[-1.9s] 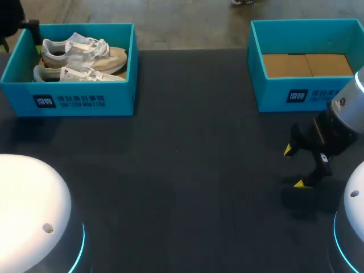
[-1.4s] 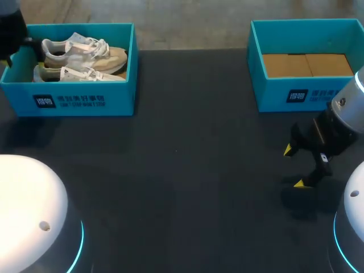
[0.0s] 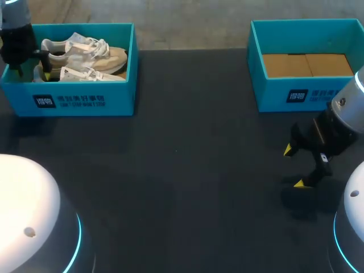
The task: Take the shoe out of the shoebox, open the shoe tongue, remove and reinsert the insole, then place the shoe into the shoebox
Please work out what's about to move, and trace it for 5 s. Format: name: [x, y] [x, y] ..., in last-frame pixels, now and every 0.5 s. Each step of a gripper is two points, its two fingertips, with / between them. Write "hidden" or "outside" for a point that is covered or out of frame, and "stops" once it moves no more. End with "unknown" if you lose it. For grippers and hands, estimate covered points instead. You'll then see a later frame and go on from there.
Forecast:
white sneaker with black logo: [81, 84] [81, 84] [81, 84] [80, 83] [80, 81] [79, 79] [77, 75] [72, 65] [63, 51] [53, 39] [51, 33]
robot's left gripper: [46, 78]/[23, 76] [50, 82]/[26, 81] [50, 85]/[31, 84] [45, 88]/[36, 87] [42, 88]/[37, 87] [39, 85]/[34, 84] [33, 81]/[28, 80] [28, 70]/[23, 70] [18, 55]/[12, 55] outside outside

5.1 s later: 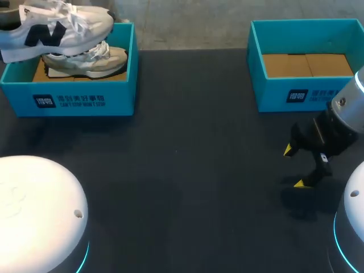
white sneaker with black logo: [50, 31] [75, 67] [105, 107] [136, 134] [162, 157] [170, 167] [178, 176] [185, 186] [187, 187] stops
robot's left gripper: outside [18, 76]/[11, 77] [44, 112]/[37, 112] [81, 139]/[74, 139] [105, 161]/[99, 161] [112, 168]/[105, 168] [121, 185]/[114, 184] [130, 186]/[124, 185] [136, 186]/[130, 186] [140, 186]/[131, 185] [157, 182]/[126, 180]

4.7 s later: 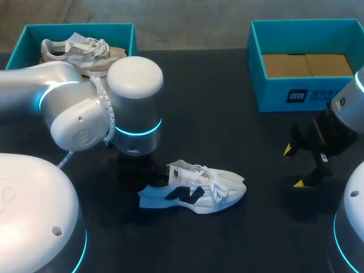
robot's left gripper: [147, 187]/[128, 185] [157, 177]/[125, 176] [149, 166]/[115, 172] [132, 154]/[100, 171] [127, 148]/[97, 169] [104, 146]/[82, 174] [98, 149]/[86, 178] [96, 152]/[91, 180] [95, 162]/[87, 191] [93, 163]/[84, 190] [105, 166]/[98, 192]

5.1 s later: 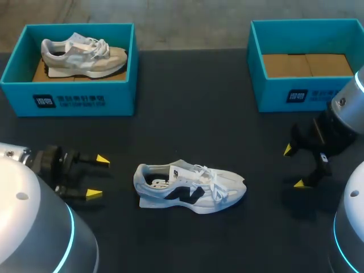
robot's left gripper: [108, 166]/[102, 192] [126, 171]/[120, 196] [135, 171]/[130, 197] [142, 173]/[138, 198] [150, 174]/[146, 200] [158, 174]/[153, 199] [163, 176]/[159, 201] stops
robot's right gripper: [297, 186]/[288, 158] [297, 186]/[288, 158] [297, 186]/[288, 158] [297, 186]/[288, 158] [297, 186]/[288, 158] [297, 186]/[288, 158] [297, 186]/[288, 158] [297, 186]/[288, 158] [297, 185]/[288, 157] [278, 169]/[269, 139] [256, 155]/[261, 130]

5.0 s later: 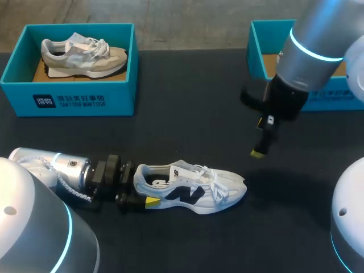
robot's right gripper: [256, 155]/[261, 130] [234, 156]/[251, 135] [205, 157]/[235, 143] [190, 165]/[224, 159] [174, 167]/[209, 163] [166, 174]/[199, 167] [163, 181]/[194, 171] [171, 181]/[199, 168] [178, 182]/[205, 169] [187, 178]/[216, 168] [185, 177]/[217, 170]

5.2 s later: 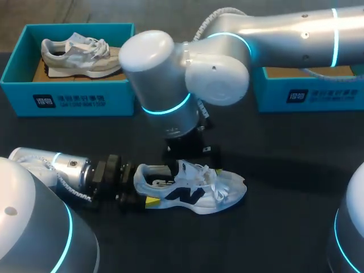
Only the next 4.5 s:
robot's right gripper: [185, 180]/[216, 174] [190, 178]/[211, 176] [200, 178]/[205, 178] [213, 175]/[214, 175] [228, 176]/[229, 175] [234, 180]/[235, 180] [232, 170]/[245, 173] [218, 157]/[244, 154] [206, 154]/[217, 143] [194, 155]/[194, 155]

